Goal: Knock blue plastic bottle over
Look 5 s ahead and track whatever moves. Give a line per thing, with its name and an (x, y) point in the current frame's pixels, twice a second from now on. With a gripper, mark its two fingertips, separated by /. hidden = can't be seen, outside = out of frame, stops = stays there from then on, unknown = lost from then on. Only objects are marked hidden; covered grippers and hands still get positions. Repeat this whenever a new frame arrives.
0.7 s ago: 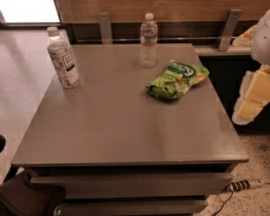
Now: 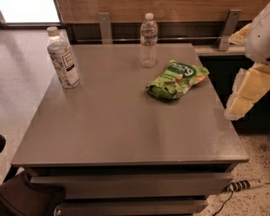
robot gripper with yellow fingers: (229, 117)/(230, 40) (196, 109)/(210, 41) (163, 100)/(189, 43) (144, 79)/(176, 24) (135, 73)/(170, 19) (120, 70)/(153, 23) (105, 68)/(136, 28) (87, 72)/(117, 33) (70, 73)/(101, 36) (59, 71)/(89, 40) (54, 65)/(78, 43)

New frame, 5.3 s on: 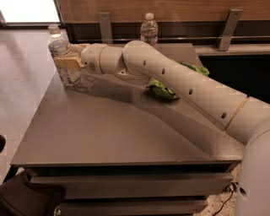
plastic bottle with blue and white label: (64, 57) (63, 59) (64, 57) (67, 51) (70, 43) (72, 38) (82, 42) (89, 57) (87, 73) (84, 75) (82, 78)
robot gripper with yellow fingers: (56, 61)/(67, 47) (54, 62)/(65, 49) (56, 60)/(66, 47) (59, 55)/(68, 42) (59, 47)/(69, 33) (61, 41)/(70, 29) (70, 45)/(78, 32) (76, 58)/(85, 45) (74, 72)/(84, 60) (72, 76)/(81, 64) (69, 79)/(78, 67)

